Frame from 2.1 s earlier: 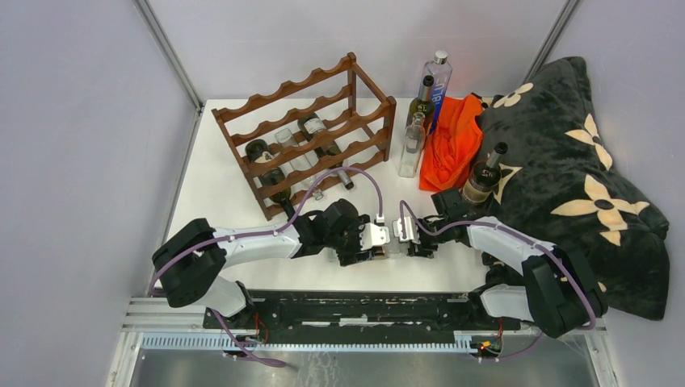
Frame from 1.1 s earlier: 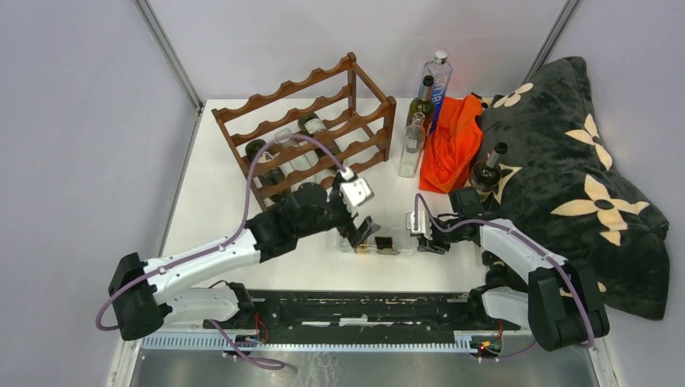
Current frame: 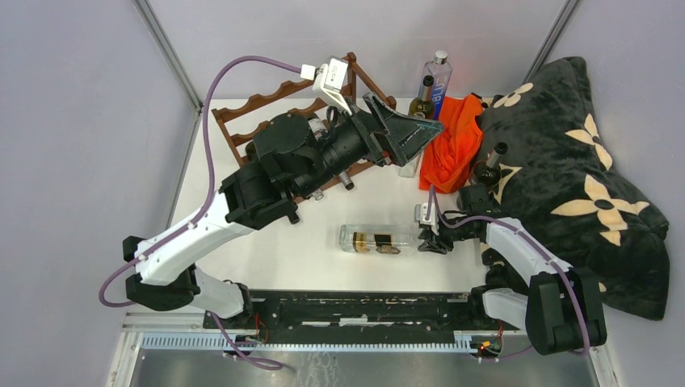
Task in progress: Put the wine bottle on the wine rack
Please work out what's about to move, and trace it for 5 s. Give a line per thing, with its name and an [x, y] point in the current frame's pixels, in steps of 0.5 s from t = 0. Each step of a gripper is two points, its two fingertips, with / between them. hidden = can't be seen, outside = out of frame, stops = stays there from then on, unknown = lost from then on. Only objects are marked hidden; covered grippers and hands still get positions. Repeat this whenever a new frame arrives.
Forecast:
clear square glass bottle: [383, 239] [386, 237] [390, 234] [393, 231] [392, 234] [388, 237] [385, 241] [387, 235] [390, 228] [397, 218] [395, 211]
robot's left gripper: [413, 123]/[442, 124] [327, 128]/[365, 147] [344, 172]/[368, 204] [369, 223]/[373, 256] [379, 214]/[381, 245] [385, 227]/[384, 249] [382, 231]/[381, 253] [381, 231]/[380, 253] [381, 207]/[386, 239] [348, 167]/[368, 201] [306, 180]/[331, 208]
robot's right gripper: [418, 248]/[418, 238] [419, 231]/[421, 222] [424, 225]/[427, 216] [422, 240]/[423, 230] [422, 243]/[422, 233] [422, 248]/[422, 235] [419, 256]/[419, 232] [418, 252]/[418, 246] [423, 236]/[425, 227] [433, 224]/[434, 214] [432, 221]/[433, 212]

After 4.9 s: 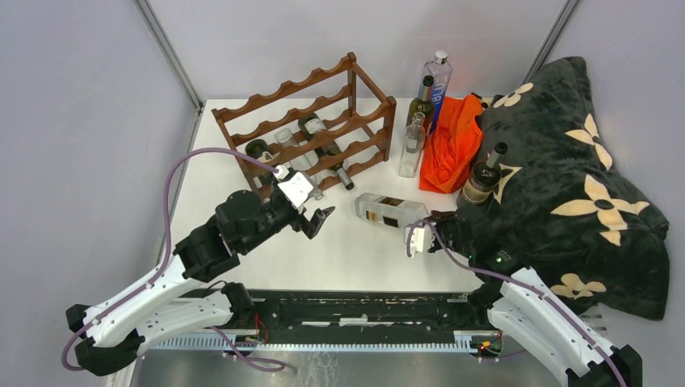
clear square glass bottle: [395, 213] [397, 203] [398, 195] [395, 191] [390, 181] [386, 174] [387, 168] [384, 167] [376, 160] [368, 153] [366, 151]
robot's left gripper: [308, 177]/[334, 206] [300, 186]/[326, 212] [297, 184]/[323, 209] [295, 183]/[322, 209] stops
robot's right gripper: [430, 221]/[431, 212] [436, 212]/[438, 204] [428, 210]/[430, 202] [427, 207]/[429, 200] [421, 195]/[423, 188] [418, 191]/[419, 183] [419, 188]/[422, 180] [413, 186]/[415, 178] [400, 177]/[401, 169] [388, 170]/[391, 157] [382, 173]/[387, 150]

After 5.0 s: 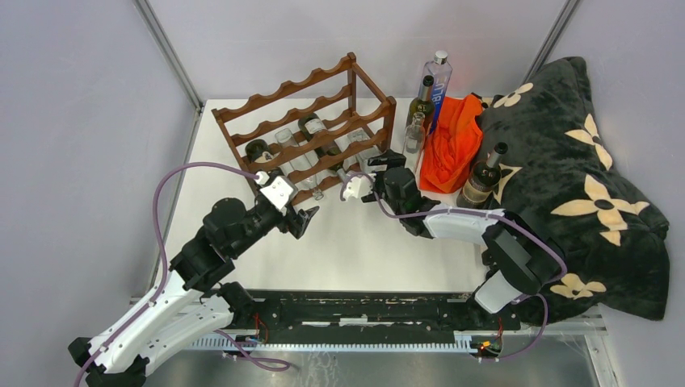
robot's right gripper: [383, 174]/[387, 150] [388, 179]/[392, 159] [377, 172]/[380, 146] [380, 178]/[384, 150] [382, 190]/[386, 160] [379, 199]/[385, 166] [379, 183]/[389, 158] [383, 180]/[393, 164] [385, 181]/[392, 170] [387, 176]/[392, 170] [386, 181]/[392, 176]

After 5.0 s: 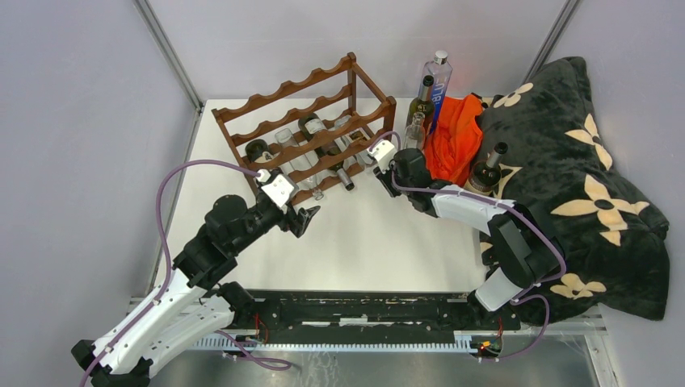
robot's right gripper: [386, 181]/[392, 176] [380, 174]/[386, 169] [379, 177]/[385, 172] [376, 174]/[382, 169] [375, 174]/[380, 170] [373, 171]/[379, 167] [372, 169]/[377, 165] [372, 169]/[377, 165] [374, 175]/[380, 170] stops

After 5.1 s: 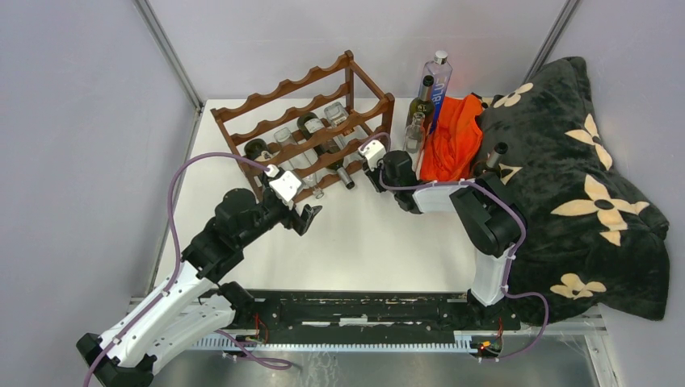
robot's left gripper: [296, 181]/[321, 205] [296, 181]/[321, 205] [295, 180]/[320, 204] [297, 179]/[322, 201] [294, 178]/[320, 201] [297, 182]/[322, 206] [308, 186]/[330, 208] [311, 190]/[333, 205] [313, 206]/[332, 217] [316, 207]/[331, 223] [313, 206]/[326, 225]
robot's right gripper: [371, 175]/[377, 170] [379, 172]/[384, 166] [379, 171]/[384, 166] [374, 172]/[380, 167] [371, 176]/[385, 164] [366, 185]/[382, 161] [390, 223]/[394, 189] [404, 250]/[404, 217] [406, 250]/[406, 217] stops

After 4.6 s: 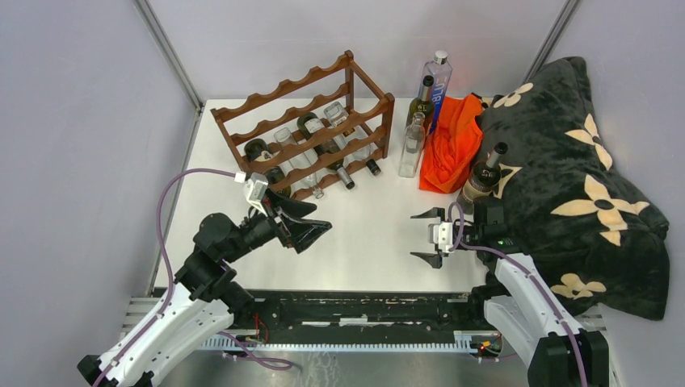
dark wine bottle with brown label: [481, 182] [481, 182] [481, 182] [481, 182] [481, 182] [481, 182] [481, 182] [481, 182] [481, 182] [459, 192] [430, 205]
robot's left gripper: [317, 205]/[331, 222] [312, 206]/[324, 226] [313, 207]/[325, 227] [314, 207]/[326, 227] [318, 208]/[329, 227] [316, 209]/[327, 228] [311, 213]/[322, 234] [308, 215]/[319, 236] [309, 215]/[319, 236] [310, 216]/[321, 237] [322, 218]/[331, 241]
robot's right gripper: [410, 252]/[410, 218] [411, 253]/[411, 221] [412, 253]/[412, 220] [413, 253]/[413, 220] [417, 229]/[417, 195] [435, 158]/[452, 124] [489, 137]/[522, 115] [479, 152]/[505, 136] [484, 155]/[498, 146] [478, 161]/[487, 155] [447, 178]/[453, 172]

